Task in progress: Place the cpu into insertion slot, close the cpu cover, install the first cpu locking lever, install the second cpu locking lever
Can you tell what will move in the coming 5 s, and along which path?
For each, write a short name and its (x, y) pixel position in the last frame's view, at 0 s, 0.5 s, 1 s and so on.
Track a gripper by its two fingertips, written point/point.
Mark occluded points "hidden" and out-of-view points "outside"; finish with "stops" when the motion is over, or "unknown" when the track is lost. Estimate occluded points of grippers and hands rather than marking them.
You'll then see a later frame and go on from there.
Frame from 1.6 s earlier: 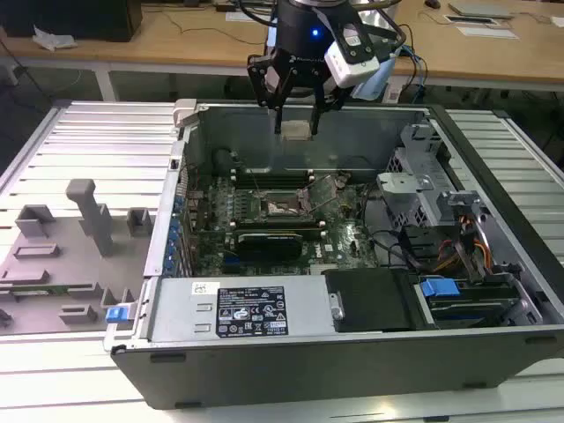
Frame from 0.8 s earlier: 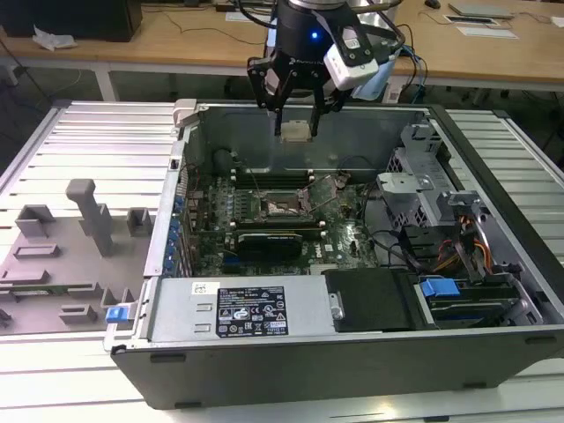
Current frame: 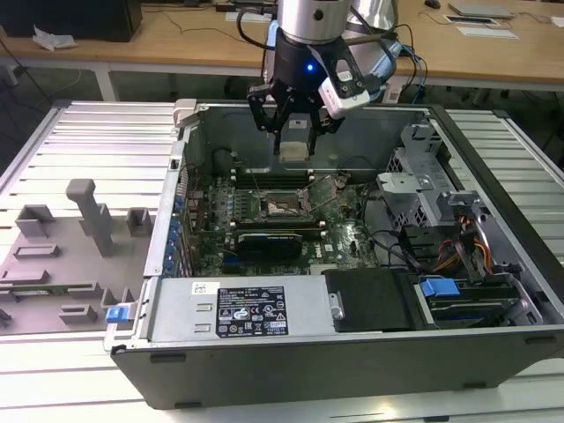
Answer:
silver square CPU: (293, 152) (293, 159) (292, 166) (292, 169) (292, 172) (292, 174) stops
gripper: (308, 152)/(279, 151) (307, 161)/(278, 160) (306, 167)/(278, 167) (305, 174)/(277, 173) (305, 176)/(278, 174) (306, 177)/(279, 174) (307, 179)/(280, 173) (307, 180)/(281, 173) (308, 181)/(283, 173) stops

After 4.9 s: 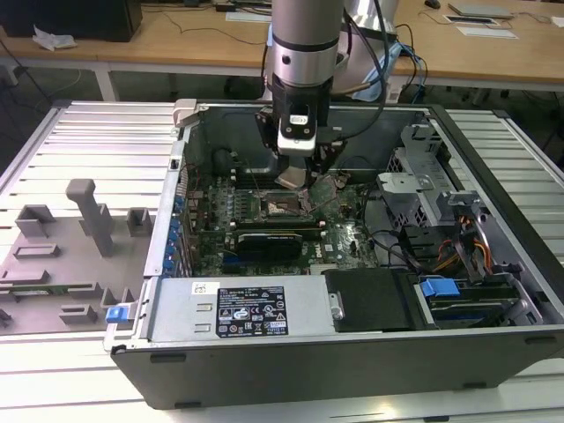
silver square CPU: (292, 178) (292, 179) (292, 179) (293, 180) (293, 181) (293, 182) (293, 185) (294, 187) stops
gripper: (308, 184)/(285, 173) (308, 186)/(287, 173) (308, 187)/(288, 173) (308, 189)/(290, 173) (307, 191)/(292, 174) (306, 192)/(293, 175) (305, 195)/(296, 177) (303, 198)/(297, 179) stops

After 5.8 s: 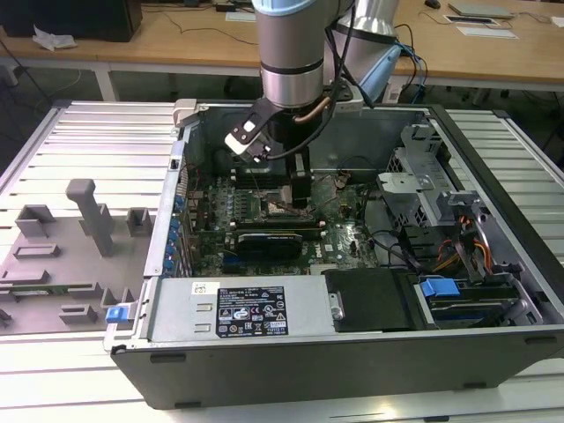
silver square CPU: (294, 195) (292, 195) (289, 195) (286, 196) (285, 197) (284, 198) (283, 199) stops
gripper: (300, 206)/(297, 188) (298, 206)/(295, 187) (295, 206)/(293, 188) (291, 206)/(289, 188) (288, 207)/(286, 189) (288, 207)/(286, 189) (287, 209)/(285, 192) (287, 210)/(285, 192) stops

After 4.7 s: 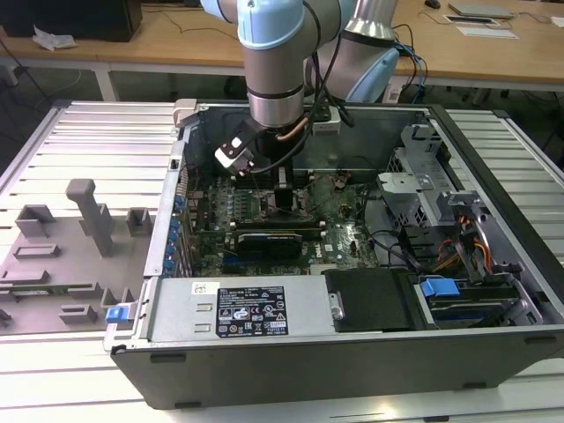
gripper: (285, 214)/(284, 196) (285, 214)/(284, 196) (285, 216)/(284, 193) (286, 213)/(284, 191) (286, 211)/(284, 189) (286, 211)/(284, 189) (286, 205)/(285, 197) stops

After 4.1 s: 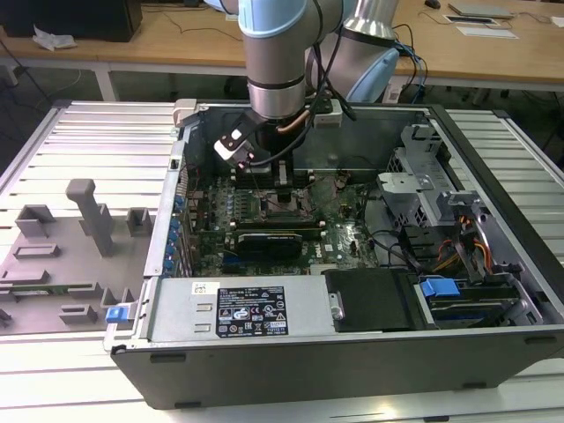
gripper: (284, 201)/(284, 200) (281, 201)/(281, 201) (284, 200)/(284, 200) (285, 191)/(285, 191) (286, 184)/(286, 184) stops

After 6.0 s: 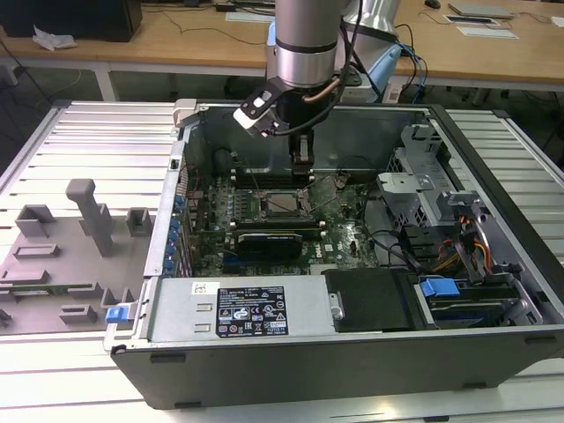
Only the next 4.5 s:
gripper: (297, 182)/(297, 182) (305, 182)/(305, 182) (315, 182)/(315, 182) (326, 182)/(326, 182) (338, 182)/(338, 182) (345, 183)/(345, 182) (346, 185)/(346, 185) (345, 189)/(345, 188) (345, 189)/(345, 188) (339, 189)/(339, 189)

